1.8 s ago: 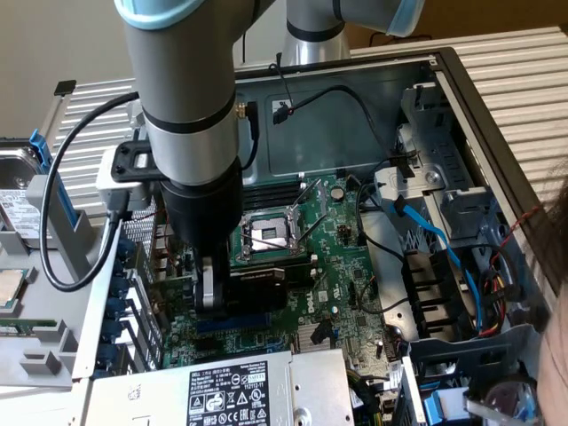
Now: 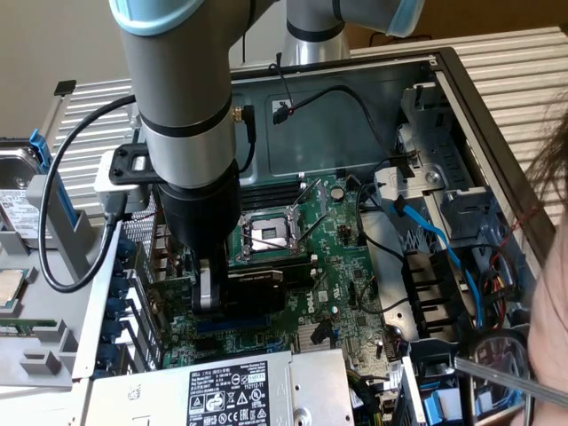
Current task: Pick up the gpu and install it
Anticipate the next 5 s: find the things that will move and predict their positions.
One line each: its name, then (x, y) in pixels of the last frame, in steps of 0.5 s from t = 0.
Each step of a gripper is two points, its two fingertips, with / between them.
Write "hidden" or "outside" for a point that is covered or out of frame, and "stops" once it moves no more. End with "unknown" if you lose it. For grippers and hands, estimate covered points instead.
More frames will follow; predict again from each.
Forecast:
black graphics card: (219, 297) (219, 297) (218, 298) (218, 298) (218, 295) (219, 290) (223, 287) (227, 284) (232, 281) stops
black two-finger gripper: (209, 309)/(209, 295) (209, 309)/(209, 295) (208, 309)/(208, 295) (207, 310)/(207, 295) (208, 306)/(208, 292) (208, 301)/(208, 287) (212, 297)/(212, 282) (217, 292)/(217, 278) (221, 288)/(221, 274) (225, 285)/(225, 271) (225, 285)/(225, 270)

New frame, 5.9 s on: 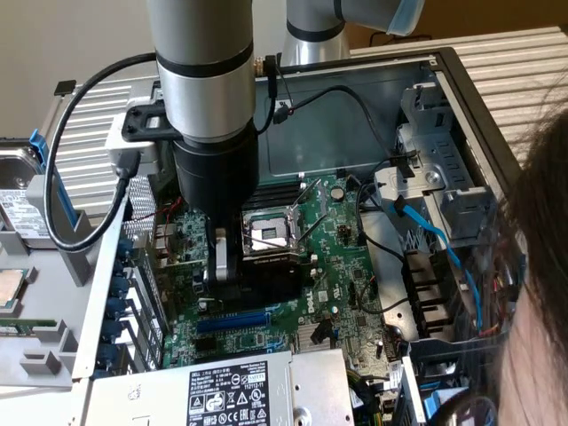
black graphics card: (235, 279) (232, 282) (228, 285) (224, 289) (224, 289) (225, 288) (225, 287) (225, 285) (224, 284) (221, 285) (218, 286)
black two-finger gripper: (225, 284)/(225, 270) (221, 287)/(221, 273) (217, 290)/(217, 276) (213, 293)/(213, 279) (212, 294)/(212, 280) (213, 294)/(213, 280) (214, 293)/(214, 279) (214, 292)/(214, 278) (213, 293)/(213, 279) (210, 295)/(210, 281) (206, 297)/(206, 282)

